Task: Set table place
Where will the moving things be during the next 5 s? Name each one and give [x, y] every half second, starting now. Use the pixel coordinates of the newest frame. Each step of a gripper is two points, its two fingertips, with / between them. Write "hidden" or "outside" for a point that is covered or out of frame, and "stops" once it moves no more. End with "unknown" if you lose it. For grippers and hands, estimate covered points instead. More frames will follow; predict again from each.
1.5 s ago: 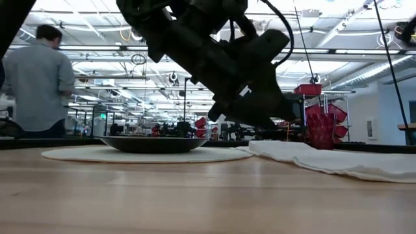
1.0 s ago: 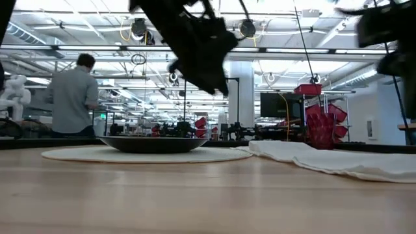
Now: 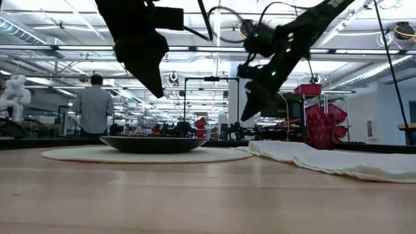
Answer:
robot's left gripper: [157, 90]/[160, 97] [132, 110]/[134, 119] [124, 123]/[126, 133] [126, 121]/[129, 131] [127, 121]/[130, 131] [127, 121]/[130, 131] [127, 121]/[130, 131] stops
robot's right gripper: [242, 121]/[244, 120] [237, 146]/[239, 145] [237, 150]/[237, 149] [237, 147]/[238, 147] [237, 149]/[238, 149] [235, 147]/[236, 147] [235, 141]/[235, 141] [230, 136]/[230, 136] [226, 135]/[226, 135] [228, 137]/[230, 137] [263, 134]/[268, 134]

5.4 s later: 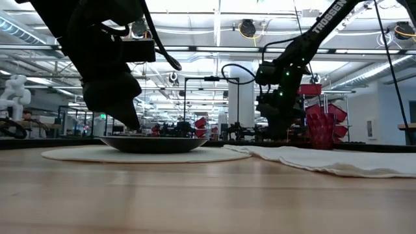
robot's left gripper: [133, 119]/[137, 128] [148, 117]/[153, 125] [157, 114]/[163, 121] [163, 113]/[171, 118] [166, 112]/[174, 117] [166, 112]/[174, 117] [170, 109]/[179, 113] [171, 108]/[180, 111] [178, 118]/[188, 118] [211, 93]/[221, 89] [211, 105]/[220, 99]
robot's right gripper: [271, 140]/[277, 140] [270, 146]/[277, 146] [274, 153]/[282, 152] [275, 155]/[281, 154] [273, 141]/[276, 140] [283, 139]/[287, 138] [283, 146]/[291, 145] [284, 153]/[293, 151] [286, 152]/[287, 152] [281, 130]/[283, 129] [297, 120]/[298, 120]

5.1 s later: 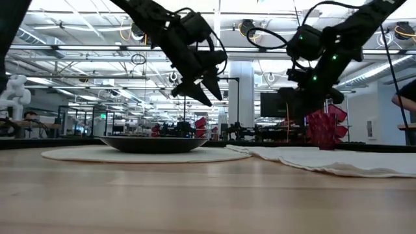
white cloth napkin: [335, 160] [335, 160] [335, 160] [335, 160] [334, 159] [335, 159] [335, 160] [335, 160] [334, 160] [328, 157] [320, 153]
robot's left gripper: [213, 106]/[221, 100] [217, 129]/[225, 125] [218, 136]/[226, 132] [219, 133]/[226, 129] [217, 131]/[224, 128] [217, 131]/[224, 128] [218, 130]/[225, 127] [221, 130]/[228, 126] [224, 129]/[231, 126] [222, 130]/[228, 127] [220, 131]/[225, 129]
robot's right gripper: [294, 121]/[295, 121] [287, 123]/[296, 124] [291, 145]/[301, 146] [286, 155]/[296, 155] [290, 151]/[300, 150] [289, 144]/[299, 142] [287, 150]/[297, 150] [285, 145]/[295, 145] [286, 152]/[291, 152] [277, 142]/[277, 142] [260, 130]/[260, 130]

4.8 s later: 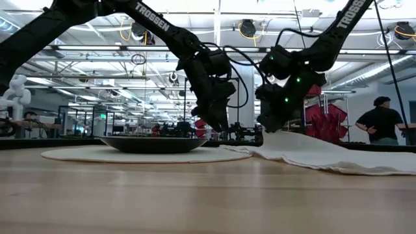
white cloth napkin: [323, 154] [315, 151] [307, 148] [300, 144] [298, 142] [296, 139] [294, 138] [289, 136] [288, 131] [282, 125] [281, 130]
robot's left gripper: [220, 131]/[226, 128] [226, 126]/[230, 126] [243, 118]/[243, 121] [243, 121]/[242, 125] [240, 126]/[238, 131] [231, 131]/[229, 136] [227, 133]/[227, 133] [226, 123]/[226, 123] [235, 102]/[235, 102] [235, 90]/[235, 90] [243, 96]/[243, 96]
robot's right gripper: [267, 132]/[267, 132] [257, 130]/[257, 130] [257, 118]/[257, 118] [258, 104]/[258, 104] [268, 92]/[268, 92] [270, 92]/[270, 92] [270, 89]/[270, 89] [278, 92]/[278, 92] [288, 88]/[288, 88] [286, 81]/[286, 81] [293, 95]/[293, 95]

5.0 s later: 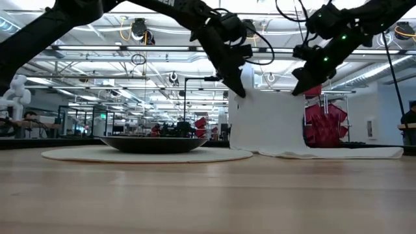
white cloth napkin: [281, 130] [286, 127] [297, 131] [308, 134] [314, 136] [316, 138] [318, 141] [323, 148] [326, 152] stops
robot's left gripper: [243, 96]/[243, 96] [259, 97]/[259, 97] [271, 123]/[271, 123] [274, 117]/[274, 117] [281, 116]/[281, 116] [283, 120]/[283, 120] [281, 122]/[281, 122] [286, 110]/[287, 108] [277, 112]/[279, 111] [275, 113]/[276, 112] [271, 136]/[274, 137]
robot's right gripper: [293, 95]/[293, 95] [311, 102]/[311, 102] [326, 113]/[326, 113] [333, 119]/[333, 119] [342, 121]/[342, 121] [345, 127]/[345, 127] [339, 127]/[342, 127] [337, 127]/[345, 127] [329, 134]/[338, 133] [327, 134]/[334, 133] [335, 135]/[344, 136]

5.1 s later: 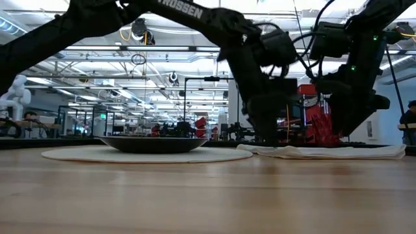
white cloth napkin: [326, 152] [338, 155] [341, 156] [341, 156] [344, 154] [344, 153] [344, 152] [345, 152] [345, 152] [342, 153] [340, 153]
robot's left gripper: [271, 145]/[275, 147] [298, 156]/[302, 158] [281, 131]/[284, 134] [276, 152]/[279, 155] [284, 163]/[287, 167] [285, 139]/[288, 144] [282, 149]/[287, 153] [298, 156]/[305, 161] [305, 152]/[312, 157] [296, 149]/[302, 154] [277, 123]/[279, 126]
robot's right gripper: [336, 135]/[345, 137] [342, 127]/[351, 130] [345, 125]/[356, 128] [370, 156]/[384, 158] [351, 155]/[364, 156] [335, 141]/[345, 141] [367, 155]/[379, 154] [344, 154]/[355, 153] [333, 136]/[342, 135] [322, 131]/[332, 133] [323, 131]/[334, 132]

